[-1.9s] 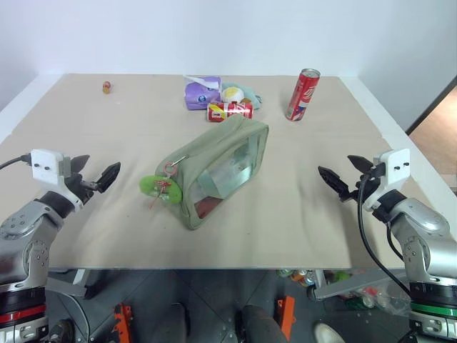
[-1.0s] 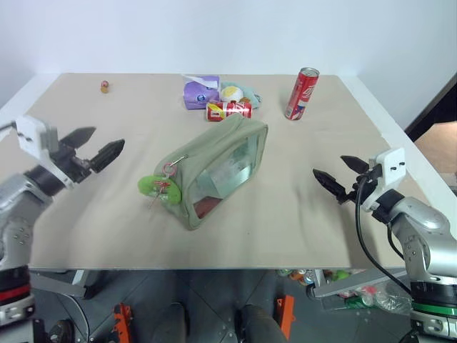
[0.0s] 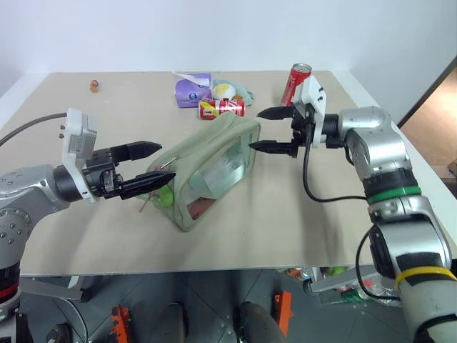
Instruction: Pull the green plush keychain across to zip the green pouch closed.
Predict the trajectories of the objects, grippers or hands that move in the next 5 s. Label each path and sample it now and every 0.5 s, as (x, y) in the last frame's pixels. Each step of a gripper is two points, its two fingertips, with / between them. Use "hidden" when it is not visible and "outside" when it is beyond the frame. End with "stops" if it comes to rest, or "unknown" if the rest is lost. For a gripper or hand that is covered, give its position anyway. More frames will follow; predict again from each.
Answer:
green zip pouch: (207, 169) (214, 167) (221, 164) (228, 166) (228, 170) (229, 171) stops
green plush keychain: (154, 190) (156, 178) (158, 166) (161, 154) (161, 151) (163, 151) (163, 152) (164, 150) (162, 140) (177, 121) (207, 133)
left gripper: (163, 146)/(176, 174) (163, 146)/(177, 173) (163, 146)/(178, 172) (164, 144)/(180, 170) (161, 138)/(178, 161) (153, 136)/(170, 156) (141, 138)/(156, 156) (156, 137)/(164, 154) (155, 130)/(159, 138) (169, 109)/(173, 116) (207, 121)/(210, 127)
right gripper: (256, 115)/(248, 145) (264, 123)/(257, 145) (271, 131)/(266, 145) (277, 147)/(273, 154) (280, 158)/(275, 164) (281, 161)/(277, 167) stops

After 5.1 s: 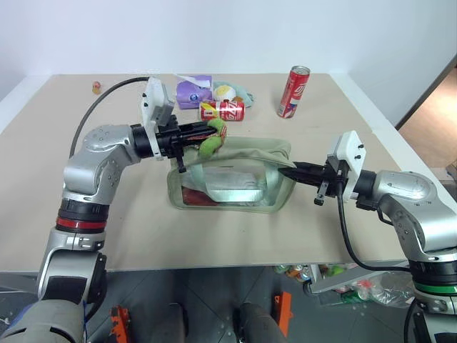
green zip pouch: (231, 174) (230, 174) (229, 174) (228, 174) (228, 174) (228, 173) (232, 173) (235, 172) (237, 172) (239, 171) (239, 167)
green plush keychain: (214, 137) (211, 139) (208, 141) (206, 141) (206, 141) (206, 139) (209, 138) (212, 138) (214, 137) (216, 126) (252, 101)
left gripper: (215, 125)/(218, 131) (205, 116)/(210, 131) (195, 108)/(203, 131) (156, 119)/(171, 141) (167, 156)/(183, 173) (175, 166)/(179, 169) (177, 165)/(181, 168) (181, 164)/(185, 167) (183, 165)/(186, 168) (184, 164)/(188, 166) (184, 152)/(187, 155)
right gripper: (282, 164)/(278, 169) (281, 163)/(277, 169) (281, 163)/(277, 169) (280, 164)/(276, 170) (279, 163)/(275, 169) (280, 163)/(276, 169) (274, 147)/(264, 173) (226, 130)/(216, 169) (222, 132)/(216, 151) (226, 129)/(223, 136) (264, 100)/(260, 106)

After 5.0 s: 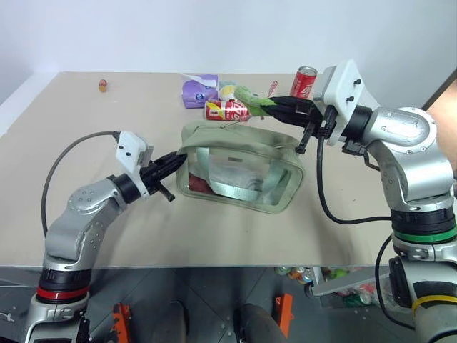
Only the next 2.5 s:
green zip pouch: (239, 167) (236, 161) (231, 154) (229, 155) (227, 156) (225, 156)
green plush keychain: (252, 101) (308, 103) (320, 130) (306, 149) (292, 169) (287, 174)
left gripper: (184, 152)/(187, 155) (179, 147)/(183, 150) (175, 144)/(179, 147) (168, 145)/(179, 150) (162, 146)/(180, 154) (151, 138)/(177, 152)
right gripper: (264, 100)/(260, 106) (319, 101)/(316, 107) (328, 130)/(326, 135) (325, 139)/(314, 149) (321, 149)/(302, 162) (333, 146)/(305, 164)

